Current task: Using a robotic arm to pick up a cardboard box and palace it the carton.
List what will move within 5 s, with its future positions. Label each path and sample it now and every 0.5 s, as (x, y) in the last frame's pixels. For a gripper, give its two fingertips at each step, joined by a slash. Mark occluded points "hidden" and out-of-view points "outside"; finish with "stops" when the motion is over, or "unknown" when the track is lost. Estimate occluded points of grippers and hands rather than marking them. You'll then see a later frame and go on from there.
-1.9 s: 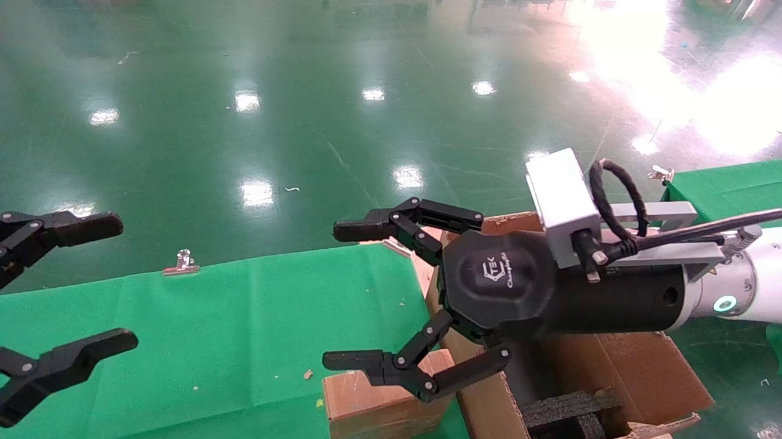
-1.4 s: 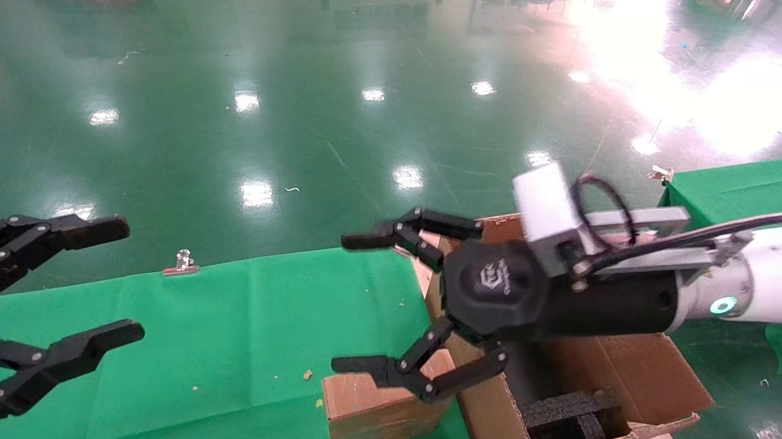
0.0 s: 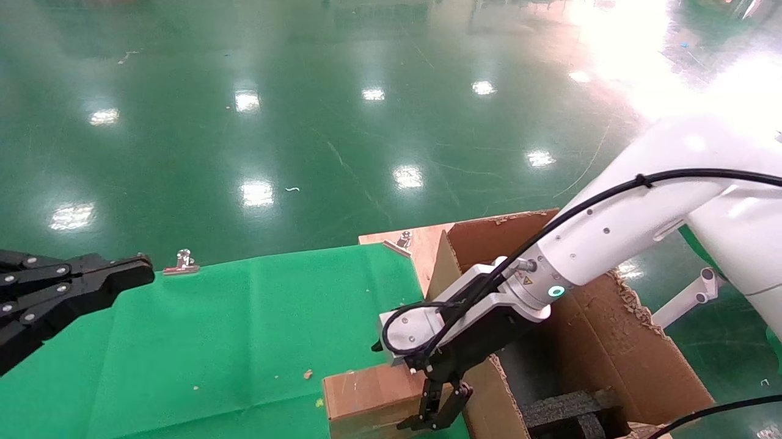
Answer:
small cardboard box: (387, 398) (387, 398) (387, 398) (388, 399) (389, 375) (393, 273) (474, 224) (560, 217) (598, 275) (607, 298) (605, 294)
left gripper: (150, 263)/(154, 274) (143, 251)/(152, 294) (136, 238)/(150, 313) (127, 227)/(141, 331) (121, 224)/(136, 339) stops
right gripper: (373, 349)/(398, 426) (374, 355)/(400, 423) (376, 362)/(401, 421) (381, 372)/(399, 412) (387, 346)/(402, 381) (406, 238)/(420, 274) (487, 190)/(495, 222) (578, 183)/(581, 213) (620, 238)/(614, 266) (635, 262)/(618, 284) (638, 262)/(617, 279)

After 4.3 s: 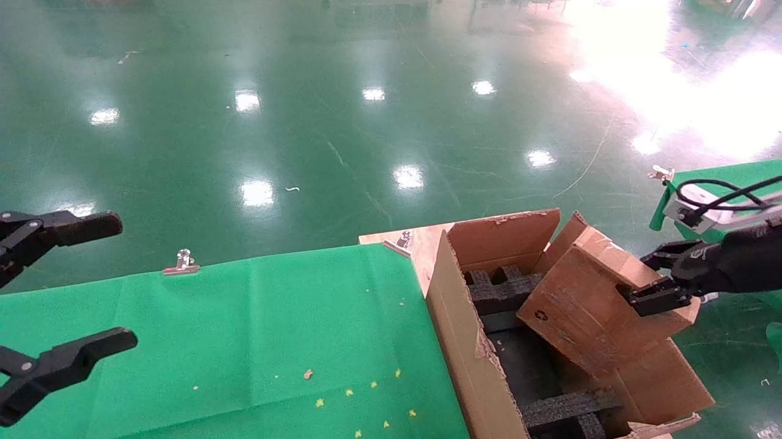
small cardboard box: (607, 302) (607, 290) (602, 299) (610, 307) (597, 305) (584, 316) (578, 327) (577, 335) (576, 340) (571, 341) (564, 348)
right gripper: (633, 265)/(617, 289) (639, 257)/(620, 277) (635, 268)/(613, 283) (634, 274)/(608, 285) (618, 275)/(591, 284) (597, 290)/(569, 300) (586, 309)/(558, 318) (585, 321)/(557, 331) (587, 330)/(558, 340) (596, 322)/(560, 336) (591, 290)/(550, 308)

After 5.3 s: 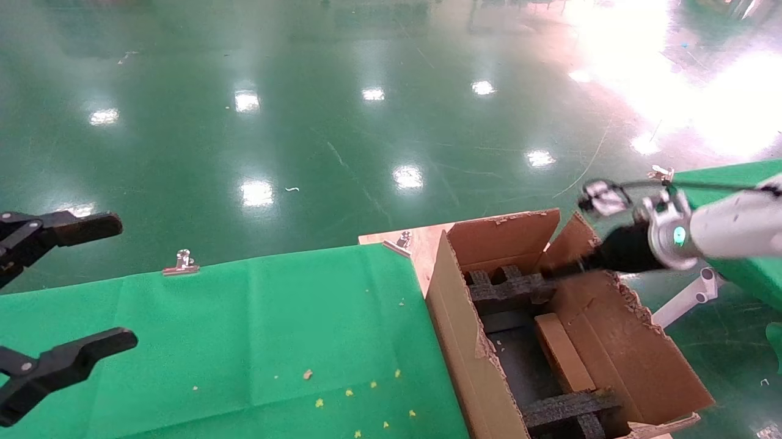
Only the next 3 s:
right gripper: (579, 254)/(540, 273) (494, 224)/(457, 259) (469, 229)/(433, 264) (421, 228)/(390, 278) (383, 230)/(359, 303) (361, 231)/(343, 332) (338, 233)/(327, 361)

